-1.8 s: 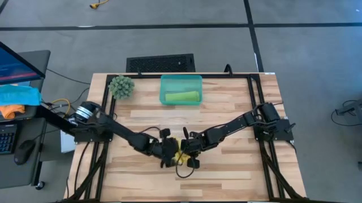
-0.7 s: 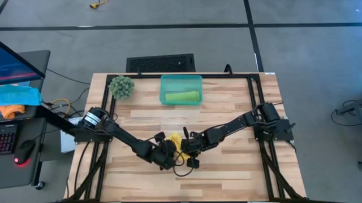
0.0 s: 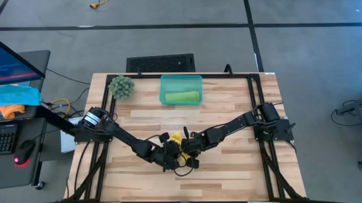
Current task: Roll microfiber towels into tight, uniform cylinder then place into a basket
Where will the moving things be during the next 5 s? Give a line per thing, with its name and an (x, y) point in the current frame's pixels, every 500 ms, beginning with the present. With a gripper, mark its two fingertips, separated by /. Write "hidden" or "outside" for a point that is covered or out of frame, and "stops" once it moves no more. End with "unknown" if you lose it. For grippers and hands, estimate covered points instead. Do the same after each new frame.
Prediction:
yellow microfiber towel: (181, 147) (183, 145) (184, 145) (185, 145) (186, 145) (187, 145) (188, 144) (190, 144) stops
robot's left gripper: (180, 146)/(182, 150) (183, 140)/(185, 144) (182, 140)/(184, 144) (181, 142)/(182, 146) (179, 141)/(180, 145) (179, 138)/(181, 142) (180, 139)/(182, 143) (179, 139)/(181, 143) (181, 139)/(183, 143) (180, 139)/(181, 144) (184, 139)/(185, 143)
robot's right gripper: (189, 155)/(189, 155) (190, 157)/(190, 157) (191, 158)/(191, 157) (193, 160)/(193, 157) (195, 158)/(195, 156) (201, 161)/(201, 158) (185, 159)/(184, 157) (188, 149)/(188, 146) (193, 147)/(194, 146) stops

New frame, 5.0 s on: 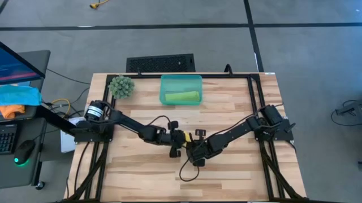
robot's right gripper: (194, 148)/(195, 147) (195, 149)/(195, 147) (199, 153)/(200, 148) (204, 149)/(206, 145) (205, 148)/(207, 144) (205, 149)/(207, 145) (205, 149)/(207, 145) (205, 149)/(207, 145) (206, 151)/(209, 146) (212, 148)/(214, 142) (211, 133)/(214, 129)

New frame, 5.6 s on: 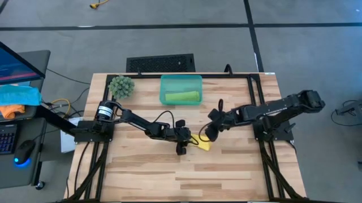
robot's left gripper: (189, 138)/(189, 142) (189, 138)/(189, 142) (189, 138)/(189, 142) (188, 136)/(188, 141) (184, 133)/(184, 138) (181, 131)/(181, 136) (192, 144)/(191, 149) (192, 137)/(192, 141) stops
robot's right gripper: (205, 131)/(208, 127) (204, 135)/(208, 130) (202, 148)/(206, 143) (204, 146)/(204, 145) (203, 145)/(204, 145) (202, 147)/(204, 144) (203, 146)/(204, 144) (203, 146)/(204, 144) (204, 145)/(207, 142) (201, 142)/(203, 137) (197, 153)/(198, 149)

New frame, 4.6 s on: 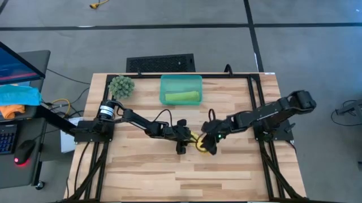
robot's left gripper: (191, 138)/(191, 142) (191, 138)/(191, 142) (191, 138)/(191, 142) (191, 138)/(191, 142) (191, 138)/(191, 142) (191, 138)/(191, 142) (191, 138)/(191, 142) (191, 138)/(191, 142) (191, 138)/(191, 143) (187, 138)/(186, 141) (184, 136)/(184, 136)
robot's right gripper: (201, 146)/(202, 141) (198, 153)/(199, 149) (201, 146)/(202, 143) (205, 143)/(207, 141) (212, 142)/(214, 139) (206, 136)/(208, 133) (204, 141)/(208, 135) (203, 151)/(207, 146) (205, 149)/(206, 148) (202, 147)/(202, 147) (201, 145)/(202, 145)

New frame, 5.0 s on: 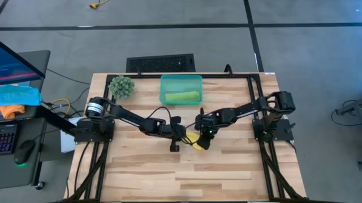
yellow microfiber towel: (193, 139) (189, 128) (186, 107) (183, 87) (182, 80) (182, 82) stops
robot's left gripper: (184, 136)/(184, 136) (181, 125)/(181, 125) (178, 103)/(178, 103) (175, 80)/(175, 80) (174, 78)/(174, 78) (173, 84)/(173, 84) (173, 84)/(173, 87) (173, 81)/(174, 85) (170, 80)/(171, 84) (169, 83)/(170, 87) (168, 84)/(169, 87)
robot's right gripper: (201, 145)/(202, 145) (198, 133)/(198, 132) (193, 107)/(193, 106) (190, 84)/(190, 83) (191, 81)/(191, 80) (191, 83)/(191, 82) (191, 85)/(191, 83) (193, 86)/(191, 79) (189, 84)/(188, 78) (189, 84)/(189, 82) (194, 84)/(194, 83)

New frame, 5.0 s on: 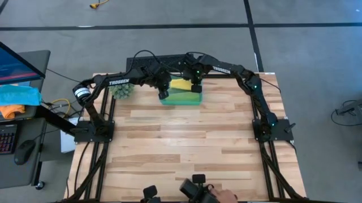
robot's left gripper: (168, 84)/(169, 87) (164, 89)/(165, 92) (162, 99)/(163, 103) (155, 112)/(155, 115) (143, 111)/(143, 111) (141, 114)/(141, 114) stops
robot's right gripper: (194, 84)/(194, 83) (198, 83)/(198, 83) (200, 96)/(200, 95) (205, 110)/(205, 109) (214, 108)/(214, 107) (216, 109)/(216, 108) (218, 113)/(218, 112) (217, 114)/(217, 113) (217, 116)/(217, 115) stops

